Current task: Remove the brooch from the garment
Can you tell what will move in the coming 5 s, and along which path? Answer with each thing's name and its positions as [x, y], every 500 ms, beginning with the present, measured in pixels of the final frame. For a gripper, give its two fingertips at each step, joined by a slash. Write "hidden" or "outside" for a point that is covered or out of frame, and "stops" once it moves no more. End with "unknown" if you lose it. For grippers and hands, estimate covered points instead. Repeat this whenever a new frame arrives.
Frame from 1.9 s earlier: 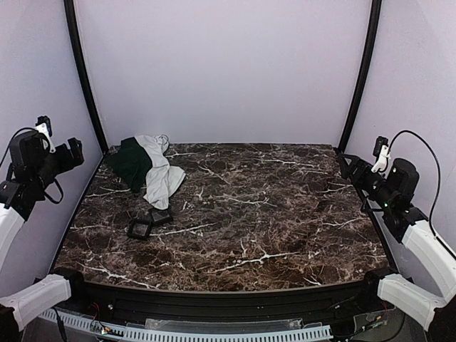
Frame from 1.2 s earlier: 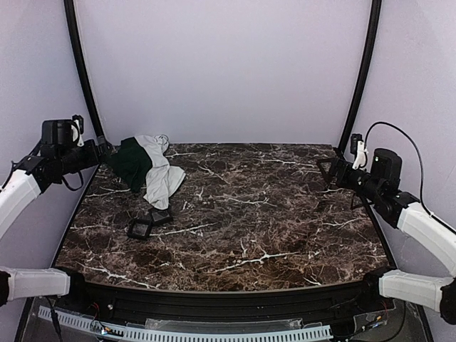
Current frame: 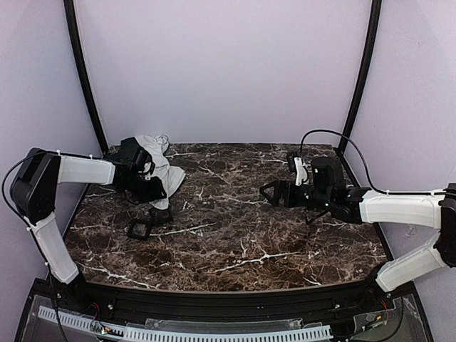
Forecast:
white and green T-shirt: [147, 167] [150, 167] [179, 180] [205, 196] [210, 200] [210, 200] [210, 200] [210, 199] [208, 191] [215, 168] [221, 146]
black square display case: [160, 215] [160, 215] [165, 220] [172, 227] stops
left gripper: [160, 182]/[166, 196] [174, 176]/[176, 181] [237, 182]/[237, 184] [253, 178]/[263, 189] [193, 178]/[202, 190] [164, 186]/[170, 199] [166, 189]/[169, 202] [164, 185]/[164, 189] [156, 163]/[156, 166] [137, 117]/[138, 120] [119, 71]/[119, 74]
right gripper: [259, 190]/[278, 181] [262, 186]/[280, 178] [277, 176]/[294, 172] [288, 176]/[305, 173] [273, 218]/[285, 207] [268, 241]/[277, 226] [272, 249]/[279, 235] [277, 246]/[279, 243] [278, 209]/[280, 206] [303, 152]/[304, 149] [327, 96]/[329, 93]

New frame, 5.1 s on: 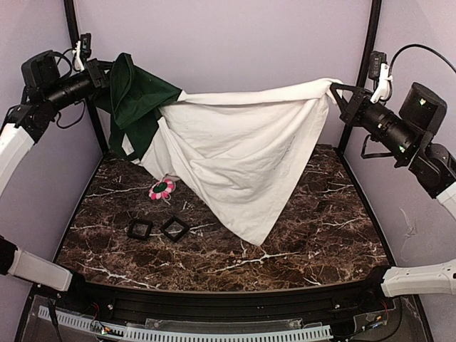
white and green T-shirt: [222, 143] [237, 141] [247, 149] [239, 190] [239, 190] [239, 190] [239, 189] [249, 176] [248, 143] [244, 176] [234, 168]
pink flower brooch: [162, 189] [202, 175] [224, 158] hidden hidden hidden hidden hidden hidden hidden hidden
left gripper: [116, 64]/[116, 67] [151, 90]/[151, 93] [162, 112]/[167, 118] [166, 155]/[179, 168] [169, 182]/[174, 197] [170, 186]/[175, 200] [174, 193]/[175, 197] [163, 143]/[163, 146] [124, 68]/[124, 71] [117, 46]/[117, 49] [152, 49]/[152, 52]
right gripper: [331, 88]/[332, 85] [322, 99]/[323, 96] [321, 121]/[323, 118] [298, 185]/[300, 182] [293, 186]/[295, 183] [292, 187]/[294, 184] [293, 186]/[295, 183] [306, 135]/[308, 133] [355, 77]/[357, 74] [361, 81]/[363, 78] [317, 68]/[318, 66]

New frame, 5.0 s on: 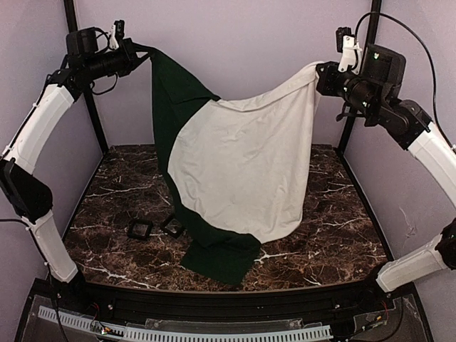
white and green T-shirt: [234, 167] [254, 137] [247, 163] [241, 190] [235, 214] [235, 214] [235, 214] [235, 214] [237, 212] [243, 215] [251, 224]
pink flower brooch: hidden hidden hidden hidden [253, 170] [253, 170] hidden hidden hidden hidden [238, 192]
dark round brooch: hidden hidden hidden hidden [240, 174] [240, 174] [240, 174] hidden hidden hidden [241, 202]
black square display case: [175, 225] [175, 225] hidden hidden hidden hidden hidden hidden hidden hidden [192, 219]
left gripper: [152, 49]/[152, 52] [139, 63]/[139, 65] [128, 101]/[137, 108] [118, 139]/[135, 150] [111, 170]/[133, 185] [134, 172]/[151, 188] [140, 173]/[156, 188] stops
right gripper: [316, 68]/[318, 66] [345, 94]/[348, 91] [332, 135]/[340, 128] [319, 176]/[332, 166] [303, 211]/[322, 198] [251, 213]/[259, 199] [232, 202]/[232, 185] [232, 202]/[230, 187] [237, 175]/[238, 169] [246, 159]/[248, 156] [252, 180]/[254, 177]

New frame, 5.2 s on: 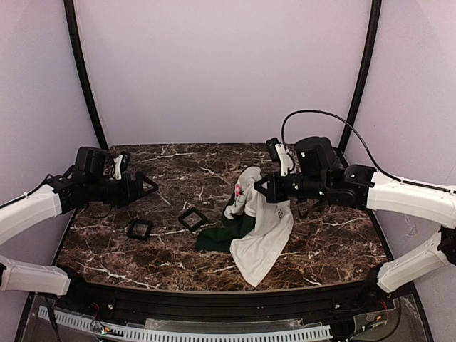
white and green T-shirt: [254, 227] [256, 227] [257, 228] [257, 228] [257, 228] [250, 233] [244, 239] [240, 242] stops
pink flower brooch: [238, 192] [245, 203] [249, 204] [249, 204] [250, 194] [231, 206] [218, 225] [217, 239] stops
dark round brooch: [241, 202] [251, 217] [255, 220] [255, 220] [253, 209] [233, 220] hidden hidden hidden hidden hidden
left gripper: [140, 172]/[158, 188] [167, 179]/[185, 195] [210, 191]/[224, 209] [229, 199]/[241, 216] [231, 201]/[235, 207] [209, 215]/[209, 218] [189, 222]/[193, 229] [186, 218]/[197, 233] [216, 227]/[224, 242] [223, 236]/[230, 249] [226, 243]/[231, 251]
right gripper: [254, 187]/[256, 184] [289, 232]/[297, 218] [277, 212]/[287, 196] [266, 203]/[275, 189] [267, 195]/[271, 189] [252, 212]/[253, 209] [240, 226]/[245, 219] [237, 231]/[248, 217] [238, 240]/[248, 226] [239, 242]/[248, 229] [239, 241]/[248, 230]

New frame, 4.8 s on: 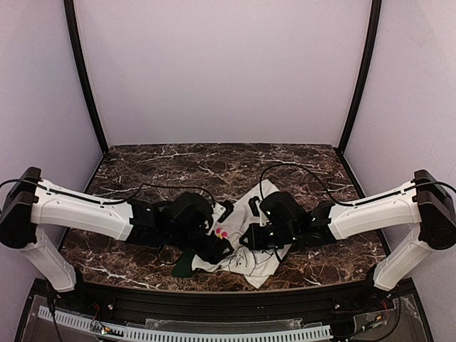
pink flower brooch: [217, 239] [218, 239] [221, 231] [227, 225] [230, 232] [232, 234] [231, 234] [228, 234] [221, 231] [219, 245] [215, 250]
dark round brooch: hidden hidden [227, 240] [234, 235] [239, 241] [241, 244] [242, 244] [241, 243] [240, 238] [235, 242] [237, 244]
left gripper: [227, 241]/[233, 251] [224, 248]/[227, 253] [221, 240]/[222, 243] [228, 231]/[229, 234] [236, 241]/[237, 243] [239, 243]/[239, 246] [239, 243]/[239, 246] [235, 241]/[236, 245] [225, 229]/[231, 238] [224, 233]/[231, 242] [232, 236]/[235, 243]
right gripper: [239, 242]/[248, 230] [238, 239]/[247, 228] [230, 228]/[240, 215] [239, 215]/[256, 199] [235, 235]/[249, 220] [241, 243]/[252, 227] [244, 244]/[250, 237] [245, 243]/[246, 240] [242, 240]/[243, 238] [239, 243]/[240, 240] [239, 245]/[240, 242]

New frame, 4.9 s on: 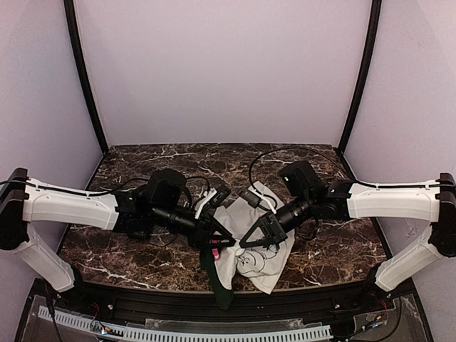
pink flower brooch: [215, 249] [215, 251] [214, 249] [215, 238] [216, 238] [216, 239] [216, 239] [215, 239] [214, 239] [213, 241] [213, 246]
dark round brooch: [237, 244] [238, 243] [235, 234] [234, 216] [235, 217] [236, 219] [236, 219] [235, 219] [233, 218] [231, 221] [230, 225]
left gripper: [231, 236]/[235, 244] [237, 239]/[237, 242] [232, 230]/[232, 233] [231, 213]/[231, 216] [232, 214]/[232, 217] [232, 215]/[232, 218] [232, 215]/[232, 218] [232, 215]/[232, 218] [229, 215]/[229, 217] [228, 217]/[228, 220] [227, 223]/[229, 228]
right gripper: [239, 245]/[240, 242] [239, 242]/[240, 239] [251, 213]/[256, 209] [245, 218]/[249, 214] [241, 226]/[244, 221] [237, 224]/[240, 221] [236, 225]/[238, 221] [235, 225]/[237, 222] [233, 225]/[234, 222] [232, 227]/[233, 224] [231, 231]/[232, 228]

